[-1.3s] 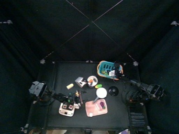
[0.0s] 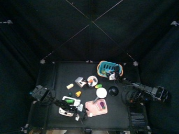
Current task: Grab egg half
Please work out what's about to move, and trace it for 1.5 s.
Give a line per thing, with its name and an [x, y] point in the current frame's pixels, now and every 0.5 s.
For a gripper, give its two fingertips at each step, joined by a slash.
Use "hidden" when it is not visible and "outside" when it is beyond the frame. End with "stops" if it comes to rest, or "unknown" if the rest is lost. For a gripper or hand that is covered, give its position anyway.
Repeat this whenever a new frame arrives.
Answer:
robot's left gripper: [89, 112]/[86, 119] [91, 113]/[88, 119] [93, 111]/[90, 118] [93, 111]/[90, 118]

